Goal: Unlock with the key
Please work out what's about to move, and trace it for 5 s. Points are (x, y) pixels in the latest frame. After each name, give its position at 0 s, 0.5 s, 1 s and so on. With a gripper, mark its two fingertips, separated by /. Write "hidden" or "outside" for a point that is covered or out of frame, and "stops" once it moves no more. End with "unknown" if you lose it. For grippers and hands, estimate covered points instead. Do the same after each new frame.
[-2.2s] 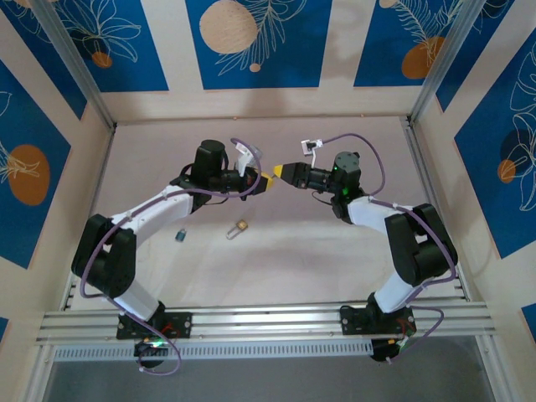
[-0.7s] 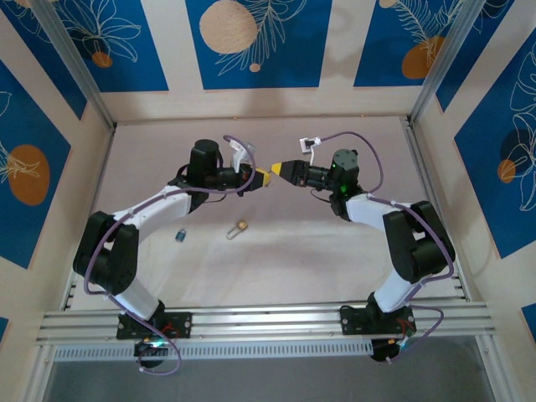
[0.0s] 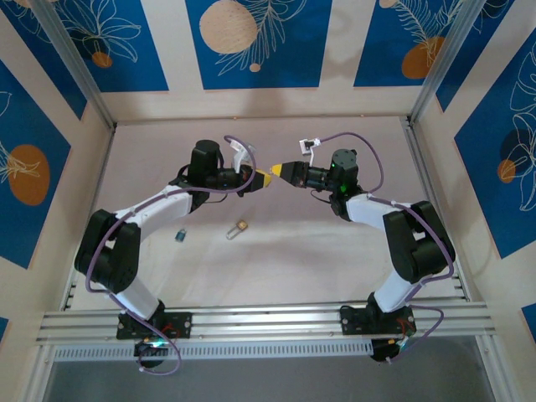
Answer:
small silver key: (271, 173) (275, 172) (281, 173) (288, 184) (298, 191) (301, 193) (305, 195) stops
brass padlock with long shackle: (237, 229) (237, 229) (237, 229) (237, 229) (237, 229) (237, 229) (237, 229) (237, 229) (238, 229) (246, 221) (270, 214)
robot's left gripper: (270, 178)/(270, 178) (264, 177)/(271, 183) (223, 171)/(247, 183) (218, 178)/(236, 182) (232, 215)/(244, 224) (236, 220)/(246, 229) (238, 222)/(246, 229) (237, 224)/(244, 230) (238, 225)/(243, 229) (250, 215)/(254, 219) (270, 210)/(273, 215)
robot's right gripper: (272, 169)/(272, 169) (276, 168)/(277, 168) (285, 166)/(285, 166) (292, 179)/(292, 178) (304, 185)/(304, 185) (309, 185)/(309, 185) (310, 189)/(310, 189) stops

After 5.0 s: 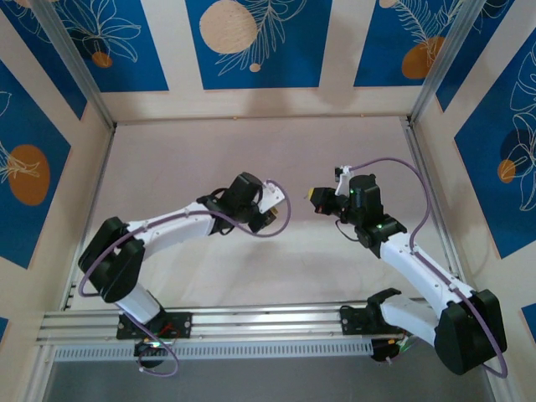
small silver key: (306, 197) (296, 199) (294, 200) (292, 200) (291, 199) hidden hidden hidden hidden hidden hidden
brass padlock with long shackle: (270, 214) (279, 209) stops
robot's left gripper: (270, 210)/(273, 215) (278, 202)/(281, 207) stops
robot's right gripper: (311, 192)/(312, 192) (302, 194)/(302, 194) (296, 195)/(296, 195) (295, 193)/(296, 193) (293, 193)/(293, 193) stops

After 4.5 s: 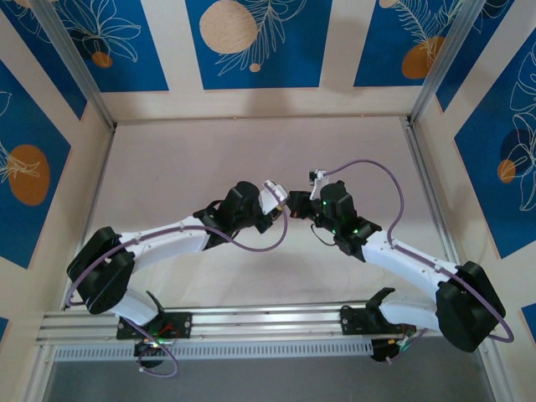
robot's left gripper: (278, 202)/(281, 206) (280, 202)/(283, 206) (281, 202)/(284, 206) (281, 202)/(284, 206) (282, 200)/(284, 204) (275, 204)/(278, 208) (271, 206)/(274, 211) (270, 205)/(272, 210) (270, 205)/(272, 210) (270, 209)/(271, 214) (268, 210)/(268, 215)
robot's right gripper: (287, 194)/(287, 194) (289, 192)/(290, 192) (289, 192)/(289, 192) (286, 197)/(286, 197) (296, 189)/(302, 190) (299, 189)/(307, 192) (301, 191)/(312, 194) (300, 191)/(309, 195) (291, 200)/(294, 201) (283, 200)/(285, 201) (278, 205)/(281, 206)

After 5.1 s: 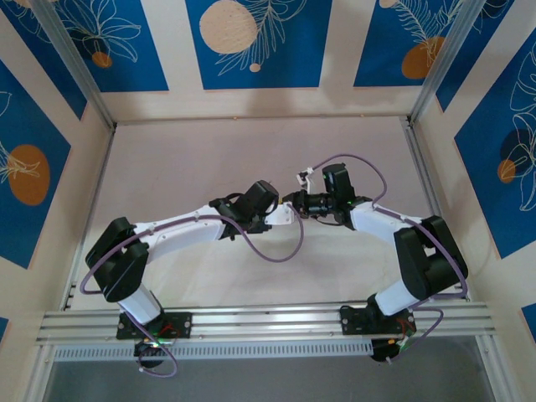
robot's left gripper: (268, 209)/(268, 214) (268, 209)/(268, 214) (267, 210)/(267, 215) (265, 211)/(266, 216) (265, 210)/(265, 215) (263, 207)/(264, 211) (266, 208)/(266, 212) (276, 211)/(277, 216) (280, 217)/(280, 222) stops
robot's right gripper: (277, 206)/(280, 207) (274, 208)/(277, 209) (274, 211)/(275, 211) (272, 211)/(273, 211) (271, 211)/(271, 211) (269, 209)/(270, 209) (269, 209)/(271, 212) (278, 210)/(283, 213) (285, 207)/(291, 210) (285, 210)/(290, 213) (280, 217)/(285, 219)

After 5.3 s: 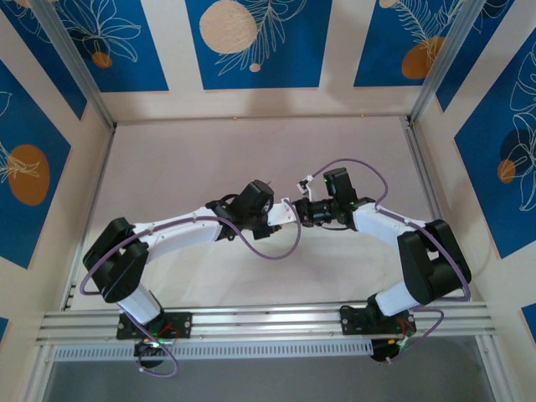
brass padlock with long shackle: hidden hidden hidden (278, 206) (276, 204) (275, 204) (274, 204) (275, 200) (285, 189) (292, 199) (294, 206)
robot's left gripper: (278, 217)/(279, 221) (277, 218)/(278, 223) (276, 208)/(281, 226) (256, 193)/(266, 212) (247, 190)/(263, 206) (255, 193)/(269, 209) (252, 190)/(267, 204) (242, 190)/(259, 202) (229, 183)/(250, 195) stops
robot's right gripper: (280, 217)/(284, 218) (280, 217)/(282, 218) (281, 216)/(282, 217) (287, 206)/(287, 206) (286, 200)/(286, 201) (286, 200)/(287, 200) (285, 201)/(286, 201) (283, 199)/(283, 200) (295, 184)/(296, 185) (301, 196)/(302, 197) (303, 206)/(304, 207)

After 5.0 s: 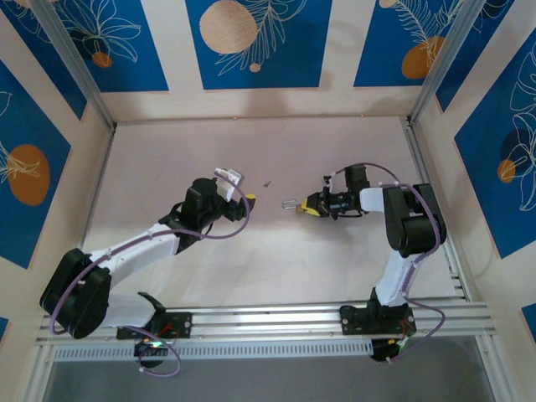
robot's left gripper: (231, 183)/(251, 195) (231, 183)/(251, 195) (221, 165)/(249, 181) (166, 179)/(196, 180) (170, 228)/(186, 226) (173, 238)/(188, 235) (179, 237)/(190, 235) (179, 237)/(188, 235) (183, 235)/(190, 234) (233, 226)/(238, 227) (240, 234)/(247, 234)
robot's right gripper: (303, 206)/(304, 207) (303, 202)/(308, 206) (311, 198)/(317, 204) (306, 186)/(314, 190) (302, 190)/(310, 194) (302, 187)/(309, 191) (301, 188)/(308, 191) (301, 188)/(307, 191) (301, 188)/(307, 191) (302, 189)/(308, 192) (304, 191)/(311, 194)

